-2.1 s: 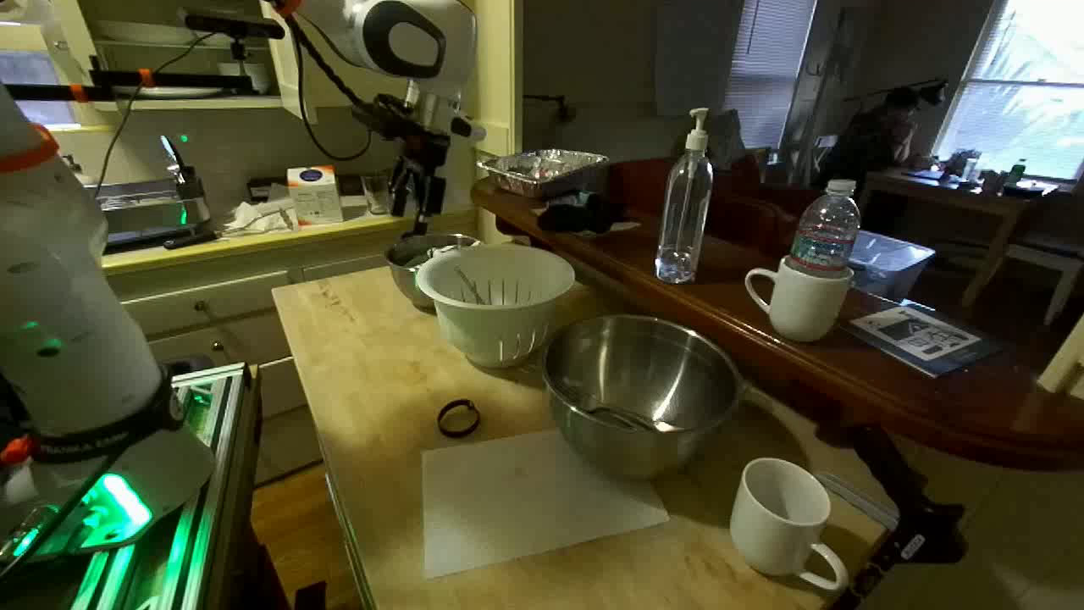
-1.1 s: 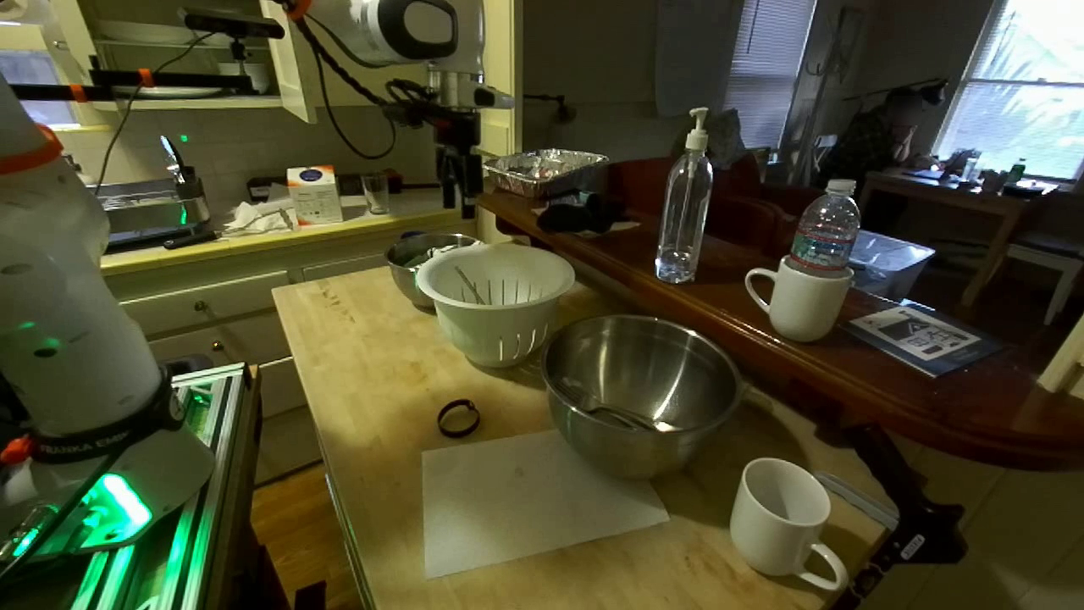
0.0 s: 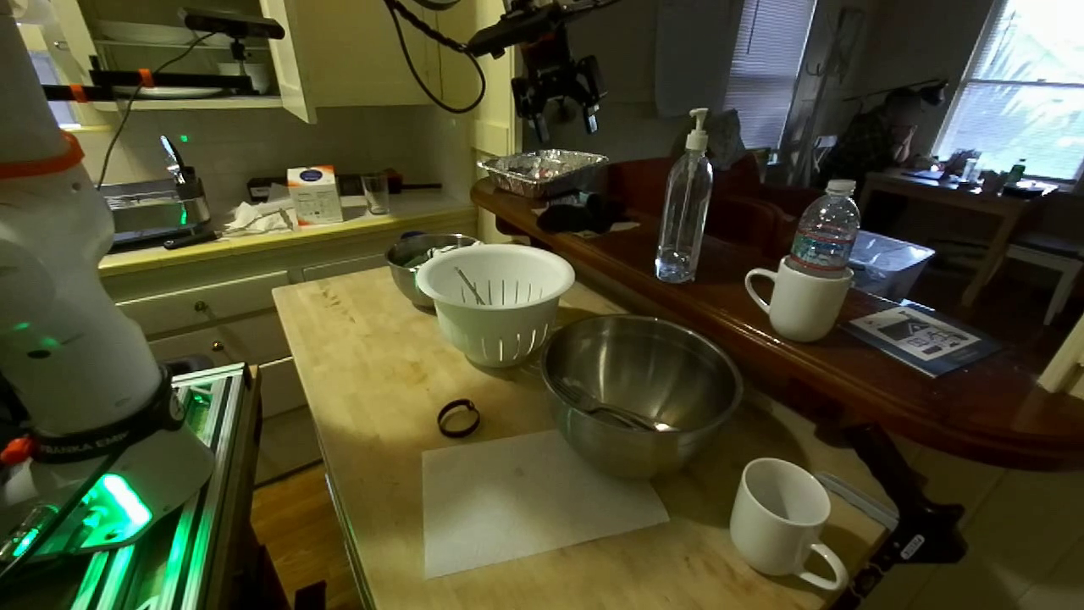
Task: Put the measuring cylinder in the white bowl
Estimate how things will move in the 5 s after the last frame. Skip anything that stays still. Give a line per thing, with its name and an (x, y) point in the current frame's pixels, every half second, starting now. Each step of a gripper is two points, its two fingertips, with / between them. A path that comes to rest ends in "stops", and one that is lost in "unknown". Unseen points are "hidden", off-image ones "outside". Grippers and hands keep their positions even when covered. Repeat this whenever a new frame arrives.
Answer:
black and teal measuring cup set: (600, 208) (600, 208) (600, 208) (600, 208) (600, 208) (600, 208) (600, 208) (600, 208) (600, 208) (605, 192) (601, 148)
gripper: (592, 133)/(547, 142) (592, 132)/(547, 141) (641, 114)/(594, 129) (647, 146)/(603, 154) (646, 150)/(603, 158) (627, 180)/(590, 186) (621, 197)/(586, 202) (624, 200)/(589, 206) (617, 207)/(590, 213) (623, 195)/(601, 201) (618, 138)/(596, 146)

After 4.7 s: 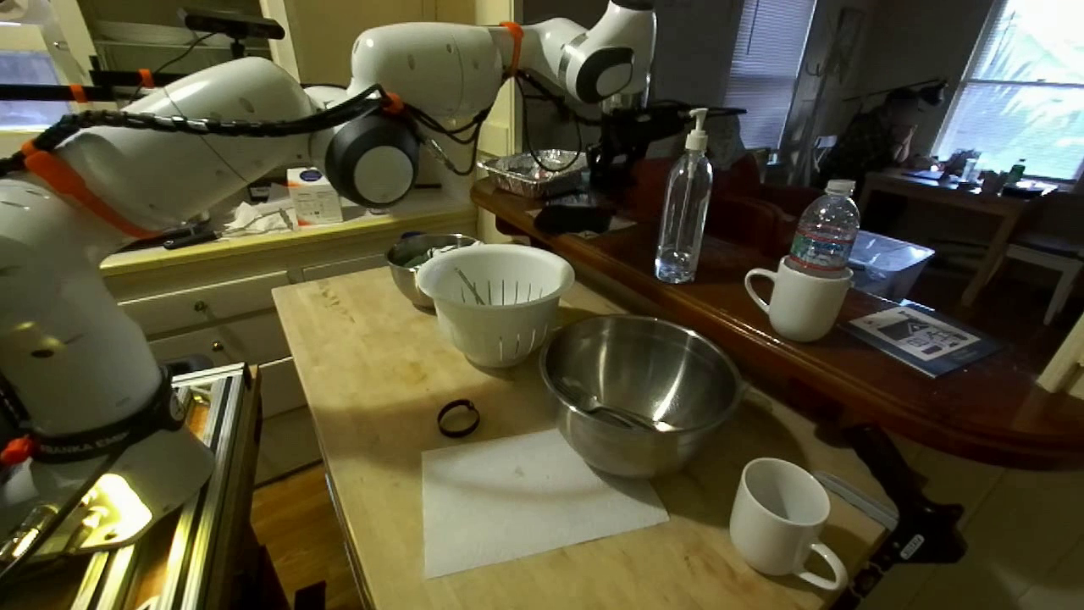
black and teal measuring cup set: (608, 183) (597, 131) (580, 107) (567, 102) (553, 102) (530, 107) (492, 112) (430, 120) (414, 130) (420, 141) (431, 168)
gripper: (626, 175)/(604, 183) (616, 123)/(594, 131) (600, 97)/(574, 103) (586, 95)/(558, 99) (572, 88)/(544, 90) (572, 91)/(544, 94) (494, 88)/(469, 91) (429, 99)/(413, 101) (396, 105)/(389, 115) (405, 112)/(402, 118) (409, 127)/(402, 131)

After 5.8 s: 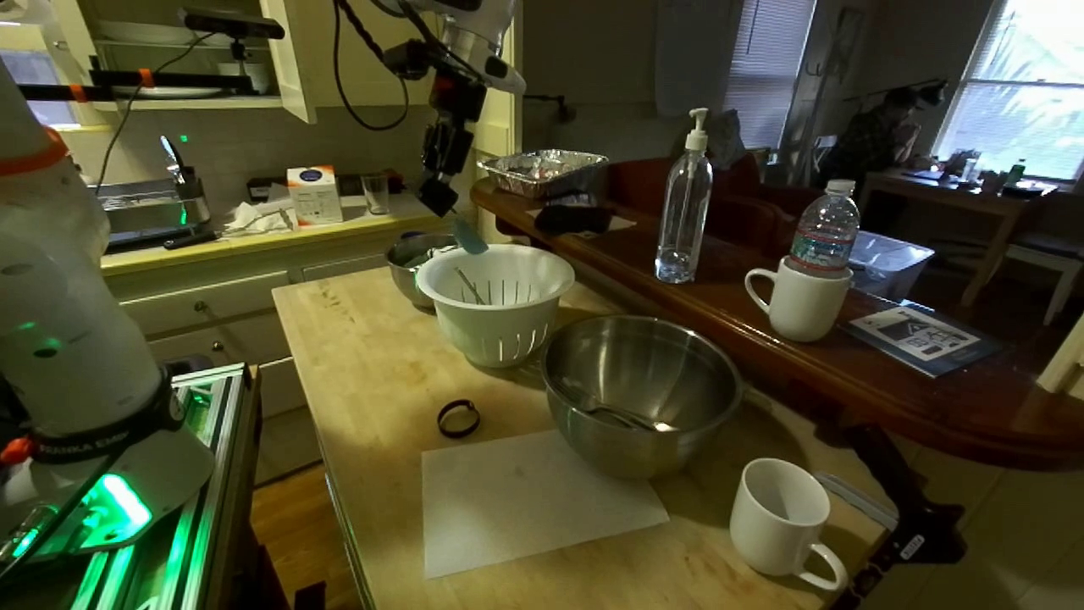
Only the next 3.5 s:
black and teal measuring cup set: (449, 212) (447, 237) (459, 246) (489, 269) (480, 283) (475, 299) (479, 306) (481, 307)
gripper: (438, 199)/(427, 194) (436, 227)/(428, 221) (448, 232)/(445, 226) (481, 259)/(480, 251) (472, 276)/(472, 268) (468, 291)/(471, 283) (470, 291)/(477, 277) unknown

